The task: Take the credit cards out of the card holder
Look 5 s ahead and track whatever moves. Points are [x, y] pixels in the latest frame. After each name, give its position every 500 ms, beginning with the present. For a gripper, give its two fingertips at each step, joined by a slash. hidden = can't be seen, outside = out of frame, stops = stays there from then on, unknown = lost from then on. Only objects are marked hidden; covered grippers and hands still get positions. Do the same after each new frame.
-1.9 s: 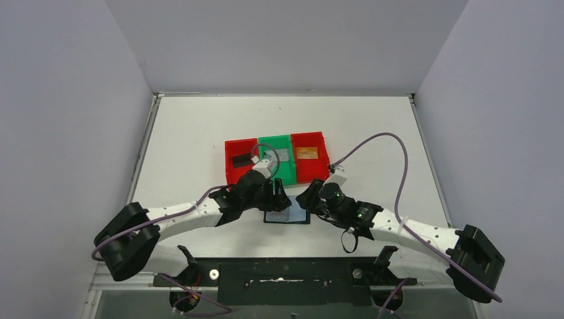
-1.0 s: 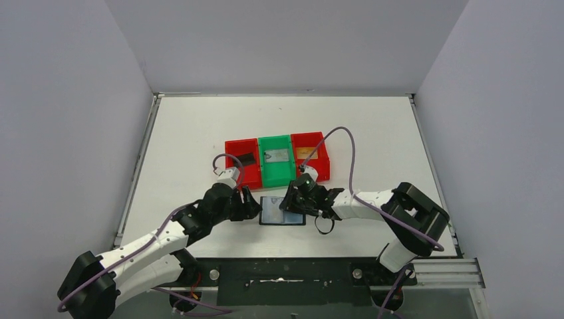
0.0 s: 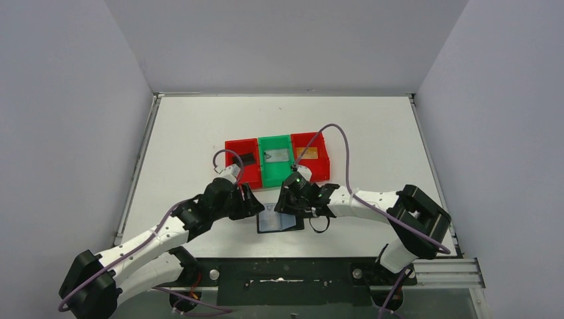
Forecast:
robot's left gripper: [254, 209]/[263, 208] [260, 216]/[268, 214] [264, 216]/[271, 215] [264, 218]/[266, 218] [263, 218]/[264, 218] [264, 217]/[264, 217] [264, 217]/[264, 217] [262, 216]/[262, 216] [266, 205]/[273, 205] [272, 218]/[274, 218] [271, 218]/[272, 218]
robot's right gripper: [276, 210]/[281, 210] [276, 216]/[281, 217] [276, 215]/[280, 216] [276, 216]/[278, 216] [277, 215]/[278, 215] [279, 217]/[279, 217] [283, 218]/[283, 218] [287, 220]/[287, 220] stops

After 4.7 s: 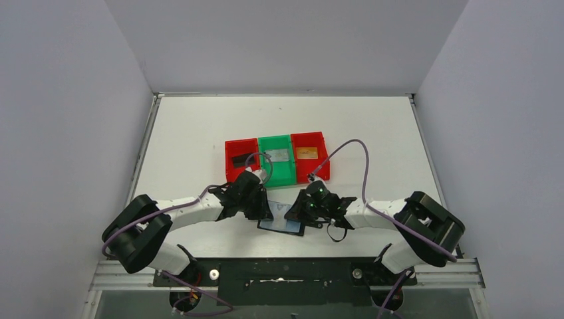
silver credit card: [278, 217] [278, 218] [279, 218] [281, 218] [282, 218] [283, 219] [283, 219] [283, 219] [283, 219] [287, 221] [291, 223]
robot's right gripper: [286, 216]/[286, 217] [285, 215]/[287, 217] [287, 215]/[287, 215] [290, 216]/[291, 217] [287, 216]/[287, 216] [291, 220]/[291, 220] [288, 219]/[290, 221] [288, 220]/[290, 222] [287, 222]/[287, 222] [290, 224]/[291, 224] [296, 225]/[297, 226]

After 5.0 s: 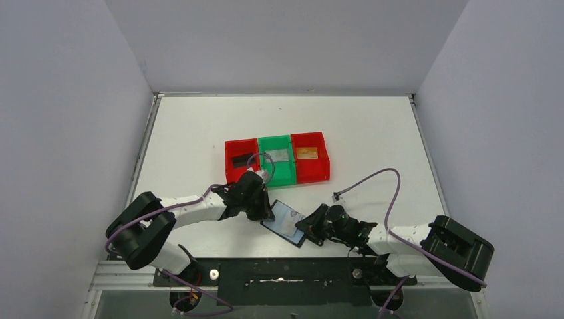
silver credit card: [291, 223] [287, 221] [287, 221] [288, 222] [288, 222] [289, 223] [290, 224] [289, 223] [292, 222] [302, 214] [314, 173]
robot's left gripper: [274, 219]/[274, 219] [271, 219]/[271, 219] [268, 219]/[269, 219] [281, 213]/[284, 214] [280, 222]/[281, 222] [279, 222]/[280, 222] [278, 221]/[280, 222] [278, 221]/[280, 222] [278, 221]/[280, 221] [272, 220]/[275, 220] [235, 185]/[253, 183]
robot's right gripper: [296, 225]/[297, 225] [293, 221]/[295, 223] [291, 220]/[292, 221] [292, 221]/[292, 221] [291, 220]/[293, 222] [291, 223]/[291, 223] [291, 223]/[293, 225] [290, 220]/[293, 223] [292, 222]/[292, 222] [305, 213]/[305, 213] [316, 173]/[316, 173]

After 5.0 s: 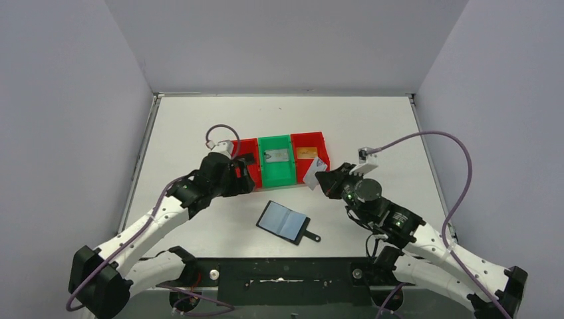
silver credit card: [315, 173] [283, 158] hidden hidden hidden hidden hidden hidden hidden hidden [277, 159]
robot's left gripper: [236, 186]/[254, 184] [191, 178]/[215, 171] [185, 176]/[210, 168] [183, 176]/[208, 167] stops
robot's right gripper: [316, 174]/[316, 174] [288, 148]/[288, 148] [274, 152]/[274, 152] [275, 151]/[275, 151] [276, 151]/[276, 150] [276, 150]/[276, 149] [278, 155]/[279, 152] [281, 154]/[282, 150] [279, 153]/[280, 148] [276, 155]/[280, 146] [277, 143]/[278, 143]

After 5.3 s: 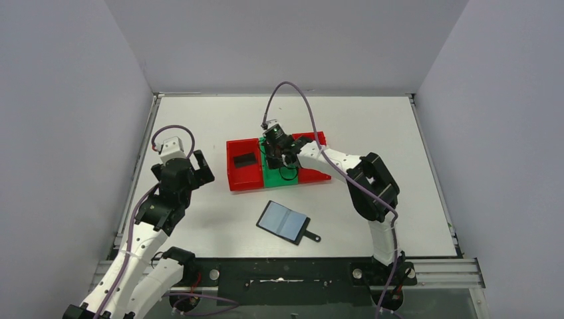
robot's right gripper: [270, 164]/[270, 163] [275, 169]/[275, 169] [276, 163]/[277, 163] [275, 158]/[277, 158] [272, 153]/[281, 152] [253, 195]/[275, 195] [261, 212]/[282, 214] [265, 215]/[282, 216] [266, 214]/[279, 215] [263, 217]/[273, 216] [263, 216]/[272, 215]

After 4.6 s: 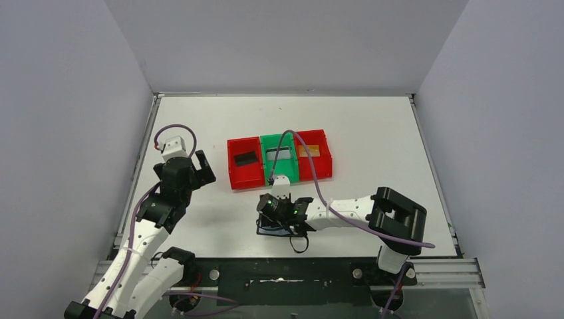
black card holder with blue sleeves: [281, 222] [283, 222] [284, 221] [280, 220] [280, 220] [281, 220] [281, 219] [280, 216] [275, 211] [271, 207] [271, 207]
robot's left gripper: [183, 175]/[208, 167] [185, 175]/[210, 168] [231, 194]/[245, 190] [255, 214]/[266, 214] [258, 214]/[269, 214] [266, 225]/[276, 226] [268, 221]/[275, 222] [277, 220]/[277, 220] [272, 212]/[272, 212] [271, 208]/[279, 210] [281, 202]/[292, 207]
robot's right gripper: [263, 217]/[274, 216] [265, 216]/[273, 216] [273, 214]/[279, 215] [271, 212]/[277, 213] [271, 212]/[277, 213] [271, 212]/[276, 213] [271, 212]/[277, 213] [272, 207]/[282, 209] [290, 207]/[301, 210] [295, 208]/[306, 212] [301, 204]/[313, 209]

